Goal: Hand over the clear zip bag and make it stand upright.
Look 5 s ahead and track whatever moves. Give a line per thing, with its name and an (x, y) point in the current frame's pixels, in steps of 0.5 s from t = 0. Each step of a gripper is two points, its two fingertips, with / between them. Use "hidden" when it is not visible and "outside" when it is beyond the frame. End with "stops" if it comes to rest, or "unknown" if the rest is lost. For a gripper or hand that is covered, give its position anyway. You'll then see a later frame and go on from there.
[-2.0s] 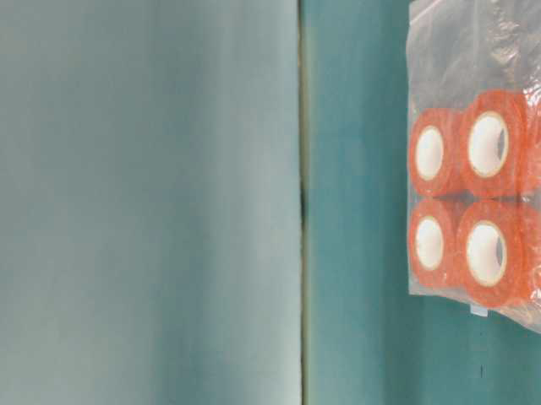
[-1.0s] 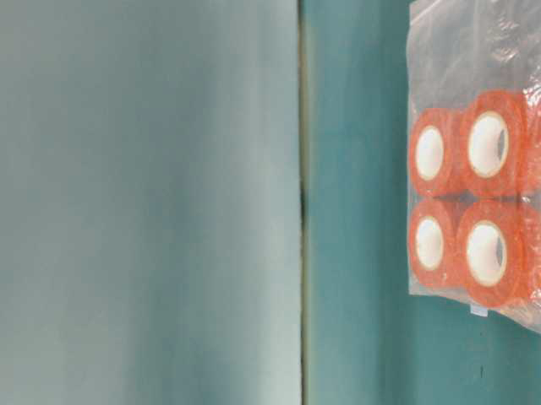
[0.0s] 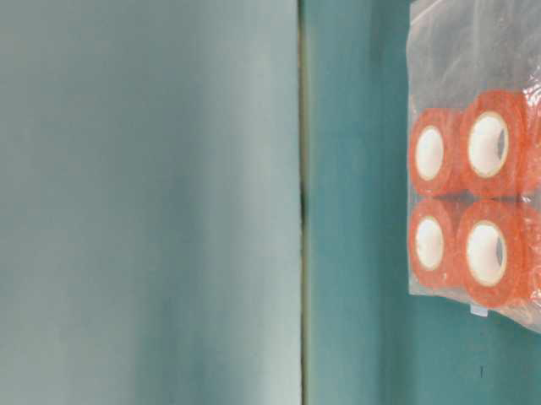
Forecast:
clear zip bag with orange tape rolls: (473, 156) (473, 156) (473, 156) (473, 157) (473, 158) (473, 158) (473, 158) (473, 158) (473, 158) (475, 158) (438, 154)
left gripper: outside outside (432, 12)/(426, 15) (430, 59)/(423, 63) (422, 71)/(416, 75) (443, 58)/(437, 61) (464, 44)/(458, 47) (477, 37)/(471, 40) (477, 37)/(471, 40) (451, 21)/(445, 25) (352, 55)/(347, 60)

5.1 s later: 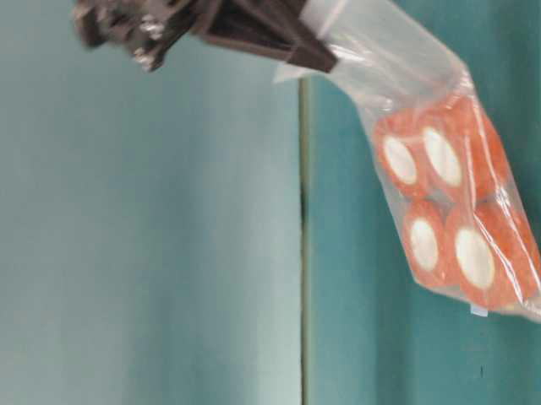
clear zip bag with orange tape rolls: (431, 154) (368, 112) (271, 88) (307, 131) (292, 125) (292, 143) (292, 161) (292, 176) (296, 176) (300, 177) (302, 178)
left gripper: (335, 62)/(330, 68) (257, 70)/(252, 75) (160, 118)/(156, 123) (162, 120)/(158, 123) (173, 128)/(171, 131) (178, 145)/(175, 147) (182, 162)/(179, 164) (186, 175)/(184, 178) (191, 177)/(188, 179) (195, 179)/(193, 181) (198, 181)/(195, 183)

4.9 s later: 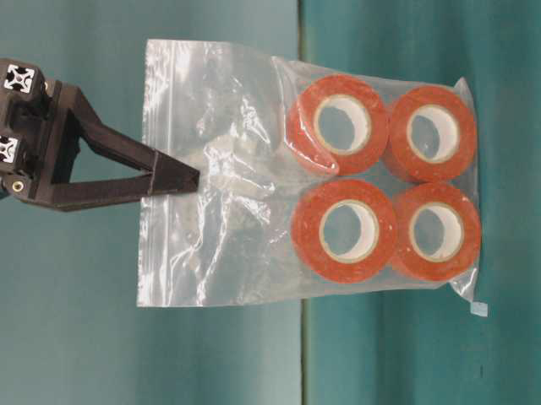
clear zip bag with orange tape rolls: (302, 177) (301, 181) (301, 181) (305, 181) (306, 180) (309, 178) (312, 176) stops
left gripper: (198, 180)/(195, 181) (197, 186)/(194, 187) (197, 186)/(195, 188) (204, 187)/(201, 189) (206, 186)/(204, 188) (211, 182)/(208, 184) (216, 179)/(213, 180) (217, 178)/(215, 180) (218, 178)/(216, 180) (220, 176)/(217, 178) (218, 173)/(213, 175)
right gripper: outside outside outside (294, 343)/(284, 354) (367, 308)/(342, 300) (393, 286)/(359, 284) (419, 264)/(377, 268) (425, 229)/(383, 240) (428, 192)/(387, 210) (421, 194)/(394, 207) (417, 195)/(399, 206)

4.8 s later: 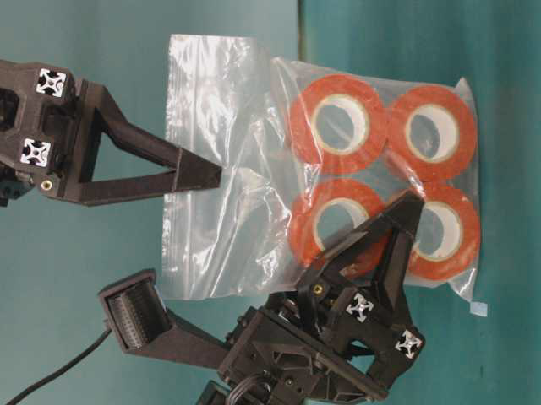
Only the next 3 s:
left gripper: (221, 175)/(218, 177) (213, 169)/(205, 171) (205, 162)/(193, 165) (191, 144)/(177, 150) (158, 88)/(151, 103) (137, 55)/(138, 74) (132, 26)/(132, 38)

